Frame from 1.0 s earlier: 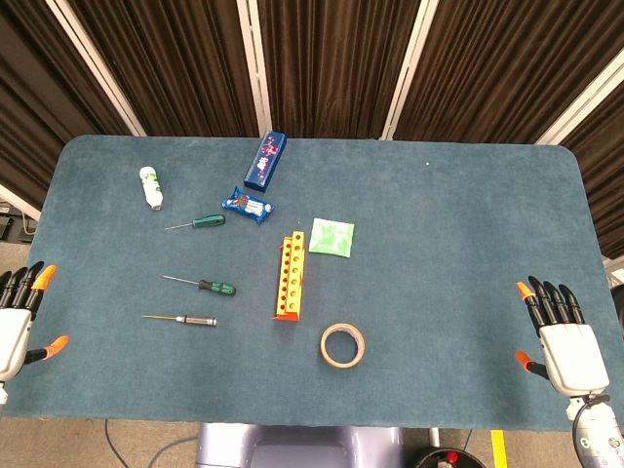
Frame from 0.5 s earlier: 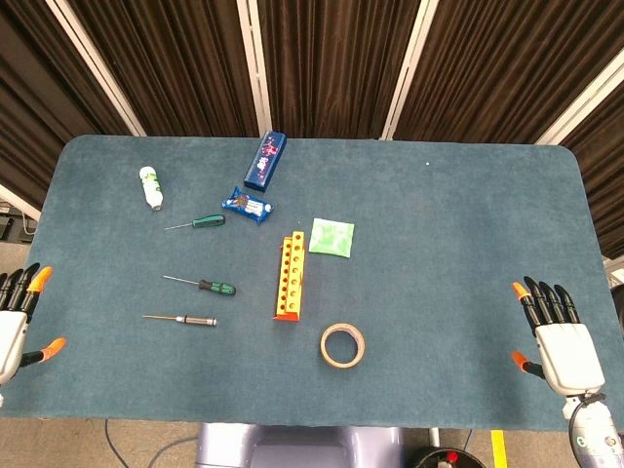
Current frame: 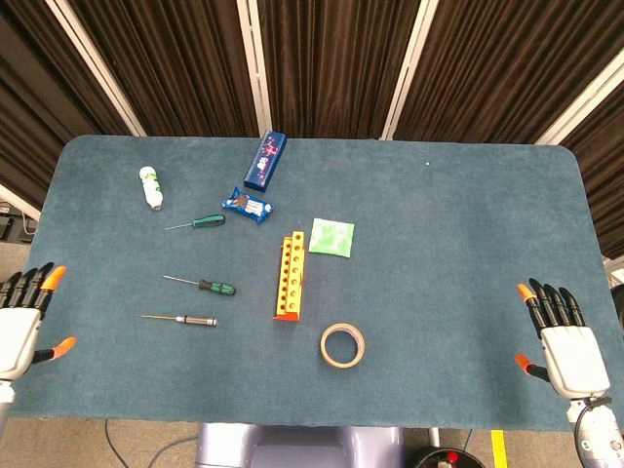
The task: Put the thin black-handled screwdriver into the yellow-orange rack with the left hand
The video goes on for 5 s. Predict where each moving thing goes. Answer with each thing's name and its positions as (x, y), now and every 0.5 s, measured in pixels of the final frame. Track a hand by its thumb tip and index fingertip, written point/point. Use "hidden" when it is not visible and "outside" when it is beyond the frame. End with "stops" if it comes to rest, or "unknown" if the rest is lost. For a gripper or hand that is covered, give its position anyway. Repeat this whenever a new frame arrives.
thin black-handled screwdriver: (180, 319) (180, 319) (180, 319) (180, 319) (180, 319) (181, 317) (185, 306) (209, 276) (257, 251) (282, 244) (291, 245)
left hand: (75, 339)/(64, 267) (133, 327)/(133, 286) (173, 325)/(175, 304) (189, 326)/(191, 310) (198, 328)/(200, 313) (206, 325)/(207, 311) (210, 313)/(210, 301) (230, 278)/(230, 265) (268, 251)/(267, 236) (289, 244)/(288, 228) (297, 244)/(295, 229)
right hand: (517, 354)/(519, 285) (513, 355)/(517, 284) (512, 355)/(518, 283) (512, 354)/(519, 283) (512, 353)/(520, 281) (512, 351)/(521, 280) (513, 352)/(521, 281) (513, 351)/(522, 279) (514, 344)/(527, 274) stops

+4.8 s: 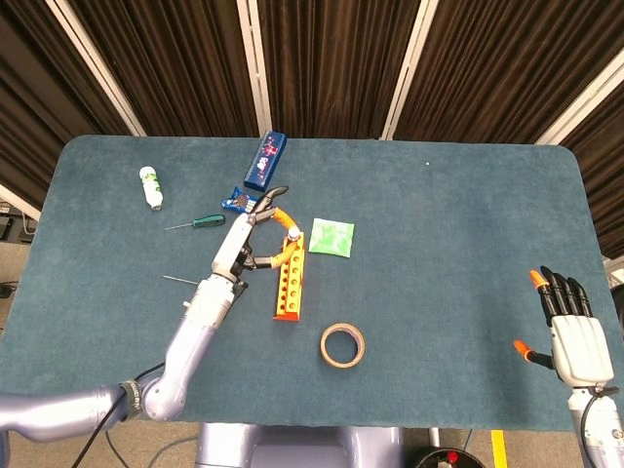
thin black-handled screwdriver: (290, 244) (293, 246) (297, 248) (296, 250) (295, 254) (295, 259) (294, 261) (294, 262) (295, 263) stops
left hand: (295, 244)/(294, 228) (299, 245)/(297, 231) (304, 248)/(301, 233) (303, 251)/(300, 235) (300, 256)/(297, 240) (299, 261)/(295, 246) (297, 263)/(294, 249) (297, 264)/(294, 249) (298, 265)/(295, 251) (295, 287)/(291, 254) (295, 271)/(283, 198)

